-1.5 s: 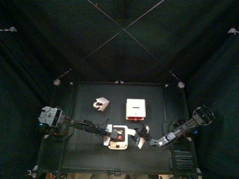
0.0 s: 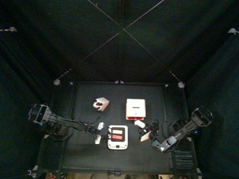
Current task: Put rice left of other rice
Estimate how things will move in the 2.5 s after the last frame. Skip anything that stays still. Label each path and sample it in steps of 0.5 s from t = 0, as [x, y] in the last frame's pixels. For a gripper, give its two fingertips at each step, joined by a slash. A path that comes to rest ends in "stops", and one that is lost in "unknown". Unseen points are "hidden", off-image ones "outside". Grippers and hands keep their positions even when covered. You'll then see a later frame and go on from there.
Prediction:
right gripper: [135, 123]/[136, 121] [136, 129]/[138, 127] [136, 130]/[141, 130] [136, 129]/[143, 127] stops

